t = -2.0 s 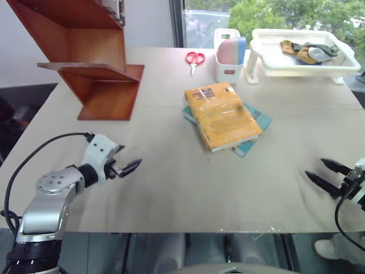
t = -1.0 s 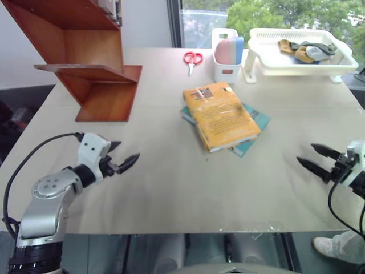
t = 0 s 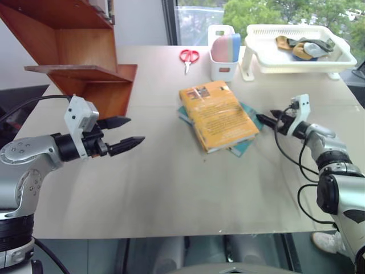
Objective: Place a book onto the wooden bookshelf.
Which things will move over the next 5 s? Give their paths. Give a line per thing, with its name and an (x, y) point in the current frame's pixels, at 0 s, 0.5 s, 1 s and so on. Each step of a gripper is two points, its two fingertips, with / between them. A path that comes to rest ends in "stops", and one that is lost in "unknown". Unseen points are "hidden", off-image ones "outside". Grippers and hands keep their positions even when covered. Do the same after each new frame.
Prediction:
orange book: (218, 116) (205, 118) (192, 119) (191, 123) (187, 138) (188, 143) (187, 143) (180, 144) (173, 142) (176, 139) (177, 136)
teal book: (221, 118) (210, 121) (201, 125) (200, 128) (193, 143) (192, 147) (192, 147) (192, 147) (193, 147) stops
left gripper: (131, 119)/(145, 138) (127, 120)/(141, 138) (126, 122)/(141, 140) (124, 123)/(139, 141) (121, 126)/(137, 144) (122, 134)/(137, 150) (131, 138)/(145, 154) (128, 145)/(140, 162) (130, 146)/(144, 155) (144, 146)/(152, 146) (154, 147)/(157, 140)
right gripper: (270, 111)/(256, 115) (248, 124)/(239, 136) (235, 130)/(230, 144) (229, 125)/(221, 139) (223, 130)/(219, 150) (229, 131)/(229, 150) (232, 119)/(228, 140) (212, 120)/(212, 142) (225, 116)/(227, 141) (253, 122)/(255, 151) (277, 126)/(278, 159)

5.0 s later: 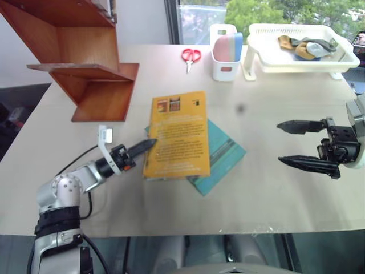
orange book: (177, 136) (179, 141) (181, 144) (184, 141) (212, 50) (148, 46) (97, 46) (86, 52) stops
left gripper: (154, 147)/(157, 140) (156, 150)/(159, 144) (159, 156)/(161, 152) (160, 155)/(163, 150) (176, 68)/(179, 74) (123, 53)/(126, 54) (83, 47)/(86, 45) (64, 54)/(65, 48) (40, 57)/(34, 38) (34, 46)/(52, 37) (133, 49)/(158, 68)
right gripper: (277, 126)/(278, 159) (272, 124)/(274, 156) (270, 123)/(271, 155) (273, 120)/(273, 151) (297, 99)/(296, 120) (303, 96)/(302, 116) (308, 93)/(308, 113) (311, 92)/(315, 111) (312, 92)/(319, 112) (312, 87)/(320, 108) (314, 89)/(320, 110)

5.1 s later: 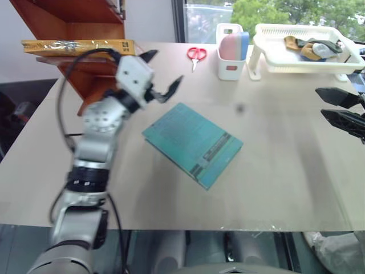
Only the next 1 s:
left gripper: (157, 50)/(183, 75) (150, 48)/(179, 60) (145, 59)/(175, 69)
right gripper: (315, 90)/(321, 111) (325, 92)/(328, 115) (322, 92)/(325, 114)

